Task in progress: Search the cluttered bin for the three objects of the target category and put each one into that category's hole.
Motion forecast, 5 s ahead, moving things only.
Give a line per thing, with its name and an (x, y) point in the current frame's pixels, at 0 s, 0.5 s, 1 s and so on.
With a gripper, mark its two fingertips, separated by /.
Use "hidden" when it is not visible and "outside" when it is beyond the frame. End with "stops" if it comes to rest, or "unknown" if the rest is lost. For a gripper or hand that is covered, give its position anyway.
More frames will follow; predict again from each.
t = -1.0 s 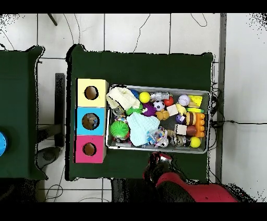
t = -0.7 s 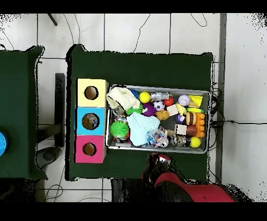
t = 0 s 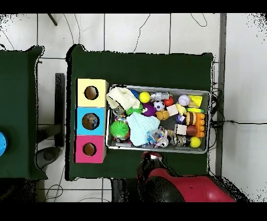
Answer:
gripper: (146, 155)/(146, 155) (146, 144)/(146, 144) (146, 133)/(146, 133) (148, 131)/(148, 131) (148, 132)/(150, 127) (148, 133)/(151, 125) (152, 133)/(155, 125) (158, 125)/(164, 118) (169, 115)/(177, 111) (158, 121)/(166, 116) (152, 139)/(157, 132)

